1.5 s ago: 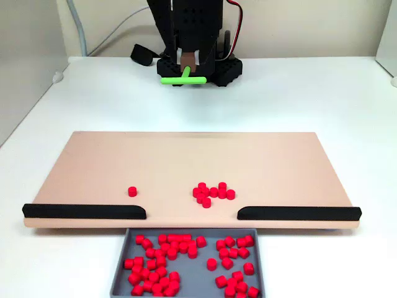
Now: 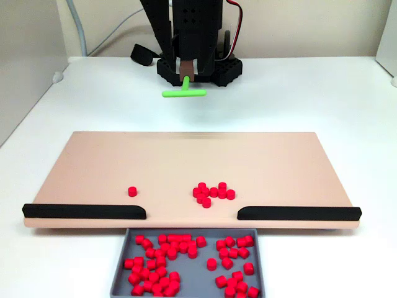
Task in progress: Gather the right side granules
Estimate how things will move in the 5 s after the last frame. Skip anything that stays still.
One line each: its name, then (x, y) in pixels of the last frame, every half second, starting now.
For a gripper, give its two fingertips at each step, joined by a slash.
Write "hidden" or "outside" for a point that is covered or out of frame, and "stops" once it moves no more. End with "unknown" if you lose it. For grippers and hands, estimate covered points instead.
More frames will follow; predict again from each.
green T-shaped pusher with brown grip: (185, 82) (185, 84) (185, 90) (159, 96) (111, 106) (102, 135) (89, 155) (91, 164) (94, 173) (99, 181) (111, 183)
red granule: (132, 192) (132, 192) (132, 192) (132, 192) (132, 192) (132, 192) (132, 192) (132, 192) (132, 192) (133, 192) (141, 193)
gripper: (178, 70)/(187, 70) (178, 71)/(186, 71) (177, 76)/(185, 76) (149, 81)/(157, 81) (84, 97)/(91, 94) (69, 130)/(74, 125) (54, 152)/(61, 147) (55, 163)/(62, 158) (60, 175)/(66, 169) (70, 182)/(75, 176) (76, 185)/(82, 178)

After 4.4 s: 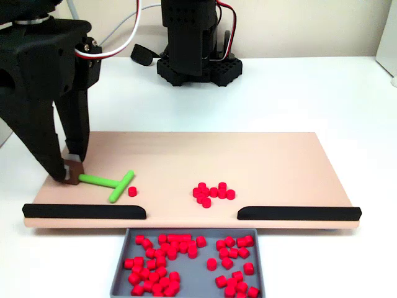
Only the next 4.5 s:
green T-shaped pusher with brown grip: (97, 180) (108, 183) (122, 182) (141, 182) (162, 184) (158, 170) (133, 105) (166, 57) (179, 49) (182, 55)
red granule: (132, 192) (138, 192) (153, 193) (174, 194) (197, 197) (202, 197) stops
gripper: (63, 180)/(69, 174) (75, 184)/(80, 178) (89, 183)/(94, 176) (109, 185)/(113, 178) (132, 188)/(135, 181) (133, 187)/(136, 180) (97, 94)/(106, 90) (156, 46)/(167, 46) (177, 40)/(187, 40) (176, 45)/(187, 45)

